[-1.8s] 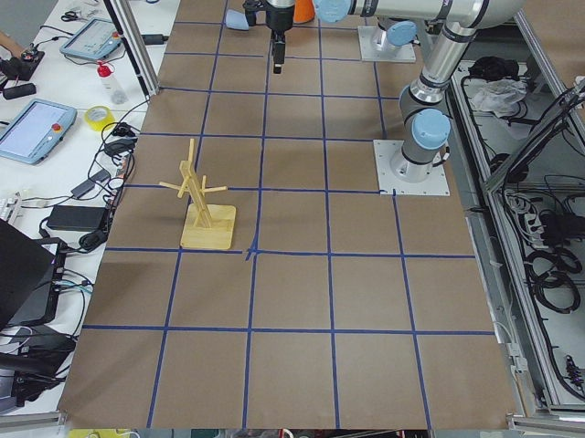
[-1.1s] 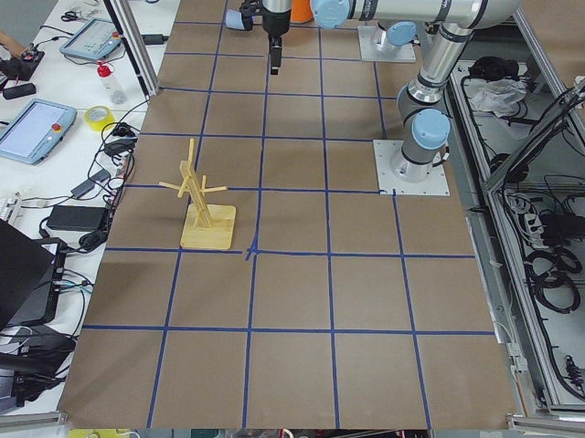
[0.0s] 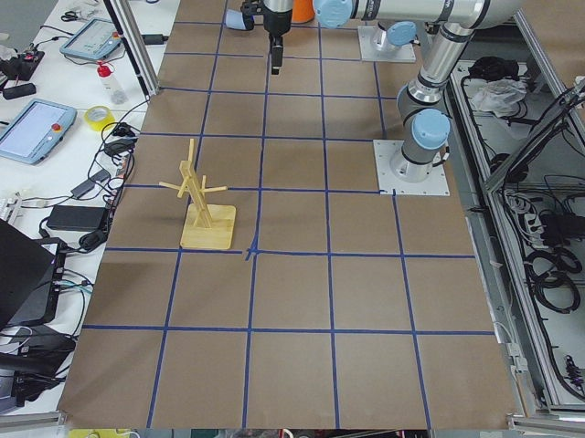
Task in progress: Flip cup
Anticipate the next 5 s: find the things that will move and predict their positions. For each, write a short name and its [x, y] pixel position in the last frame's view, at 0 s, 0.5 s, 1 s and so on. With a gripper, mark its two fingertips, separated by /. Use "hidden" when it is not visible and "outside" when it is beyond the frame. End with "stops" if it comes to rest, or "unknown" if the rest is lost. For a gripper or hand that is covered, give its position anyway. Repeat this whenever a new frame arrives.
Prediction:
light blue cup: [238, 20] [238, 20] [238, 20] [238, 20] [238, 20] [238, 20] [238, 20] [235, 17] [231, 18] [235, 45] [239, 73]
robot's right gripper: outside outside [244, 1]/outside [237, 12]/[242, 1] [239, 20]/[244, 10] [241, 27]/[247, 16] [244, 32]/[250, 21] [242, 28]/[246, 19] [235, 25]/[236, 14] [239, 54]/[229, 44] [248, 83]/[232, 77]

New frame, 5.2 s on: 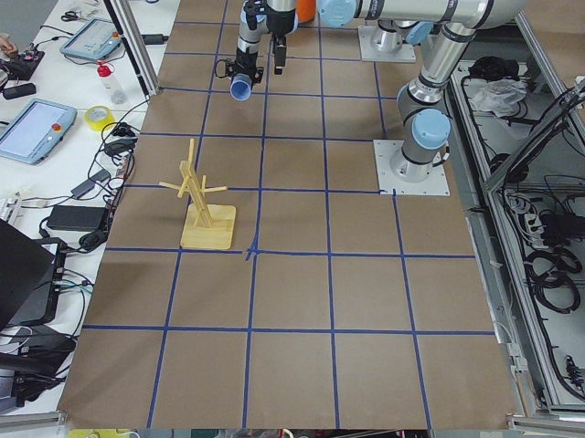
light blue cup: [241, 86] [246, 92] [252, 98] [257, 105] [254, 106] [252, 106] [253, 106] [255, 107] [256, 107] [256, 107] [251, 101]
robot's left gripper: [278, 75]/[276, 56] [278, 75]/[276, 56] [278, 75]/[276, 56] [278, 75]/[276, 56] [278, 75]/[276, 56] [278, 75]/[276, 56] [277, 75]/[275, 57] [266, 91]/[265, 71] [253, 126]/[252, 107] [254, 115]/[251, 93] [250, 104]/[248, 85]
robot's right gripper: [253, 91]/[237, 88] [264, 100]/[247, 99] [267, 104]/[250, 103] [266, 105]/[250, 104] [264, 105]/[247, 104] [264, 103]/[243, 99] [256, 84]/[236, 75] [246, 43]/[233, 29] [255, 12]/outside [265, 4]/outside outside

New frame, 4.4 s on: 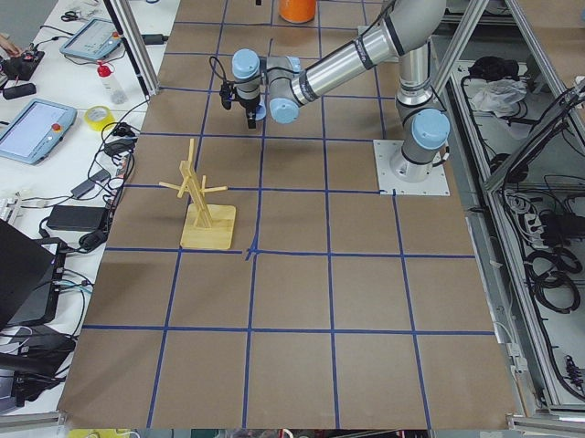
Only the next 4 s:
light blue cup: [257, 108] [251, 102] [246, 96] [241, 91] [225, 116] [210, 143] [214, 147] [218, 151] [218, 151]
robot's left gripper: [254, 118]/[252, 96] [251, 106]/[249, 85] [248, 92]/[247, 90] [232, 84]/[232, 82] [209, 110]/[209, 109] [212, 134]/[212, 133] [212, 136]/[213, 135] [215, 136]/[220, 124] [240, 108]/[246, 92]
robot's right gripper: [265, 5]/outside outside outside stops

